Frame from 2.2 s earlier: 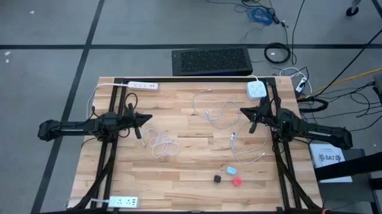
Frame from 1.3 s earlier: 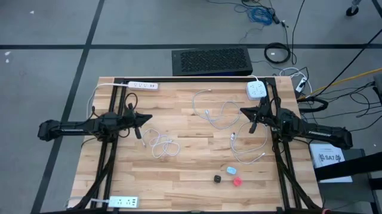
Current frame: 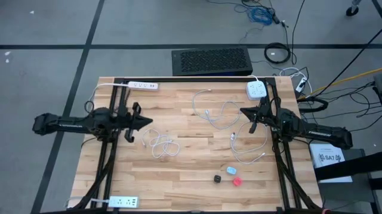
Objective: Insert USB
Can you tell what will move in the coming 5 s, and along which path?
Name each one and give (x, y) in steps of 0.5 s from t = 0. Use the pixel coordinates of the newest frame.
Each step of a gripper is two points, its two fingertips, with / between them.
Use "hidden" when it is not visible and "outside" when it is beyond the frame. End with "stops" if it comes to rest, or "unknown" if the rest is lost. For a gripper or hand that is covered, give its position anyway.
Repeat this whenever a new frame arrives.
white rectangular power strip: (143, 86) (143, 86) (143, 86) hidden hidden hidden hidden (174, 106) stops
robot's left gripper: (155, 122)/(155, 122) (168, 113)/(168, 113) (158, 99)/(158, 99) (148, 85)/(148, 85) (151, 87)/(151, 87) (169, 99)/(169, 99) (177, 108)/(177, 108) (180, 108)/(180, 108) stops
robot's right gripper: (240, 109)/(240, 109) (240, 109)/(240, 109) (240, 109)/(240, 109) (240, 108)/(240, 108) (241, 107)/(241, 107) (241, 106)/(241, 106) (240, 116)/(240, 116) (235, 125)/(235, 125) (228, 142)/(228, 142) (229, 163)/(230, 157) (230, 172)/(232, 163)

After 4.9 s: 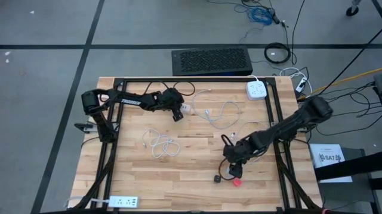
light blue USB charger: (232, 171) (232, 171) (232, 171) (228, 167) (225, 165) (226, 165) (226, 165) hidden hidden hidden hidden
robot's right gripper: (230, 172)/(233, 163) (231, 173)/(234, 164) (231, 168)/(232, 162) (220, 152)/(220, 151) (217, 155)/(218, 150) (220, 164)/(221, 158) (222, 165)/(224, 156) (223, 167)/(225, 157) (225, 166)/(226, 158) (227, 163)/(226, 153) (230, 166)/(228, 155)

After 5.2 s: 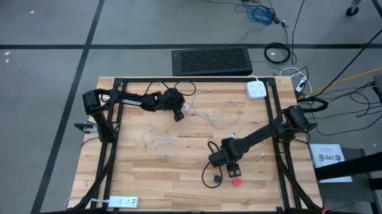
white rectangular power strip: (174, 105) (174, 105) (169, 103) (158, 103) (148, 102) (141, 102) (139, 102) stops
light blue USB charger: hidden (228, 162) (208, 144) (203, 137) (198, 130) (196, 129) (197, 133) (198, 135) (197, 135) (193, 136) (189, 136)
robot's left gripper: (183, 105)/(183, 105) (183, 105)/(183, 105) (186, 102)/(186, 102) (183, 101)/(183, 101) (177, 99)/(177, 99) (175, 101)/(176, 101) (176, 102)/(176, 102) (176, 102)/(176, 102) (172, 106)/(172, 106) (172, 106)/(172, 106) (164, 103)/(164, 103)
robot's right gripper: (231, 165)/(229, 157) (225, 156)/(224, 153) (206, 146)/(206, 143) (194, 133)/(196, 129) (191, 128)/(192, 122) (196, 130)/(194, 121) (198, 130)/(197, 127) (197, 135)/(199, 130) (206, 139)/(207, 136) (194, 140)/(194, 139) (185, 135)/(189, 129)

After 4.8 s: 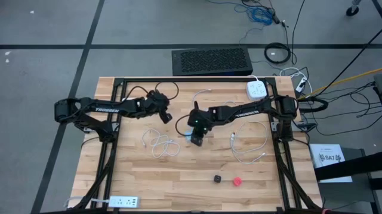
light blue USB charger: (189, 136) (190, 136) (184, 132) (180, 131) (180, 132) (179, 134) (176, 136) stops
robot's left gripper: (168, 104)/(168, 104) (164, 106)/(164, 106) (176, 119)/(176, 119) (175, 126)/(175, 127) (174, 134)/(174, 134) (178, 131)/(178, 131) (169, 127)/(169, 127) (179, 131)/(179, 131) (173, 118)/(173, 118) (156, 105)/(156, 105) (148, 99)/(148, 99)
robot's right gripper: (190, 136)/(192, 133) (192, 140)/(195, 134) (193, 139)/(194, 137) (191, 135)/(193, 130) (187, 134)/(188, 130) (187, 129)/(188, 126) (187, 134)/(188, 132) (189, 136)/(189, 134) (184, 138)/(183, 130) (181, 138)/(177, 128) (179, 142)/(175, 132)

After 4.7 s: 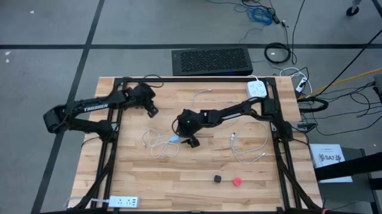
white rectangular power strip: hidden (138, 102) (138, 102) (139, 101) (153, 108) (167, 114) (174, 116) (181, 118) (183, 119) stops
light blue USB charger: (174, 138) (174, 138) (174, 140) (181, 130) (189, 127) (196, 124) (193, 122) (189, 121) stops
robot's left gripper: (152, 102)/(152, 102) (147, 99)/(148, 99) (145, 100)/(145, 100) (137, 99)/(137, 100) (146, 103)/(147, 104) (170, 116)/(170, 116) (182, 122)/(182, 122) stops
robot's right gripper: (180, 142)/(176, 132) (177, 141)/(174, 132) (175, 142)/(173, 138) (182, 131)/(181, 128) (192, 124)/(192, 121) (200, 126)/(200, 123) (191, 127)/(191, 124) (189, 121)/(190, 118) (190, 123)/(190, 121) stops

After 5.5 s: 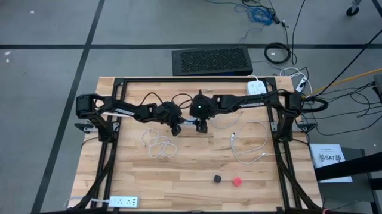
light blue USB charger: (189, 120) (189, 120) (189, 120) (184, 136) (178, 158) (178, 158) (178, 158) hidden hidden (180, 158) (181, 158)
robot's right gripper: (193, 123)/(194, 115) (195, 127)/(195, 117) (193, 123)/(193, 118) (193, 120)/(193, 120) (192, 147)/(190, 142) (182, 159)/(179, 148) (179, 163)/(175, 152) (179, 165)/(176, 155) (183, 162)/(180, 153) (185, 161)/(184, 150) (187, 159)/(187, 150)

